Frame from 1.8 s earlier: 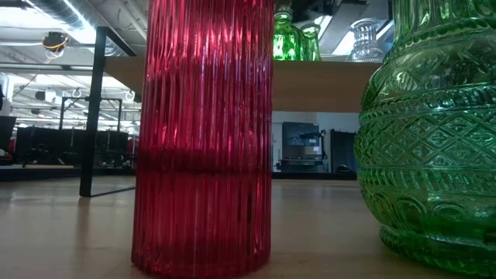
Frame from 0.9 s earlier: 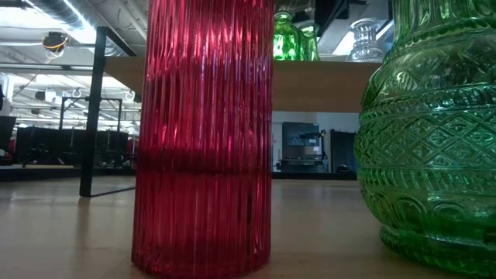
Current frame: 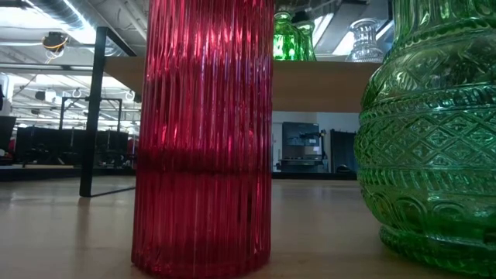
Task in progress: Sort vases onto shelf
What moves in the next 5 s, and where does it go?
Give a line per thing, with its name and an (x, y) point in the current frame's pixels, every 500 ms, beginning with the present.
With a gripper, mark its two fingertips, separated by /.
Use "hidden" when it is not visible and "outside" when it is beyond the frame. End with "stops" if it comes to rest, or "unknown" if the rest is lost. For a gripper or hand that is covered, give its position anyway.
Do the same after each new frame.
short green ribbed vase: (283, 43) (283, 43) (283, 43) (283, 43) (283, 43) (284, 44) (289, 48) (296, 52) (306, 51) (313, 51) (313, 51)
left gripper: outside outside outside outside outside (268, 9)/(290, 10) (270, 18)/(292, 19) (273, 25)/(297, 26) (282, 26)/(306, 27) (287, 26)/(312, 27) outside

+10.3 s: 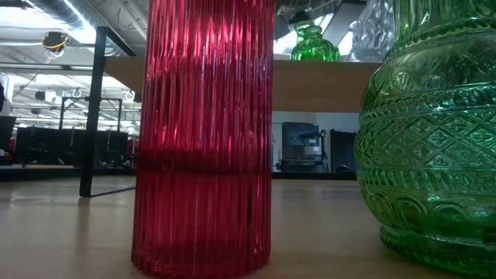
clear swirled vase: (377, 23) (398, 31) (398, 36) (390, 39) (392, 40) (391, 42) (391, 44) stops
right gripper: outside (388, 12)/(414, 12) (389, 17)/(413, 17) (386, 22)/(408, 22) (389, 20)/(409, 20) (389, 18)/(411, 18) (388, 16)/(413, 16) outside outside outside outside

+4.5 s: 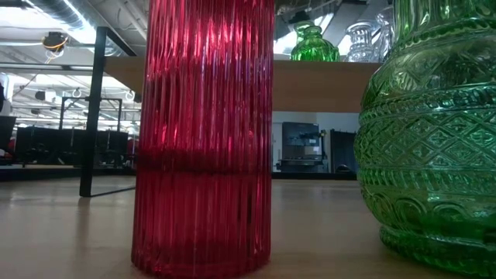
clear swirled vase: (391, 46) (391, 46) (391, 46) (389, 45) (377, 45) (372, 45) stops
left gripper: outside outside outside outside outside outside outside outside (195, 18)/(222, 14) (201, 27)/(224, 24) (205, 27)/(222, 25)

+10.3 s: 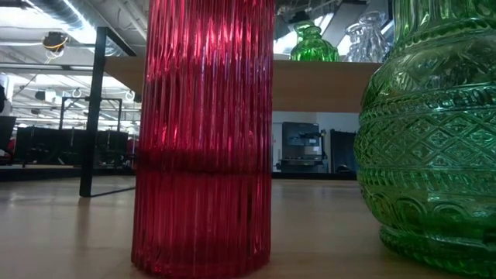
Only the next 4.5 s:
tall clear vase: hidden hidden (368, 3) (372, 16) (377, 23) (379, 26) (378, 27) (379, 28) (381, 29) (383, 29)

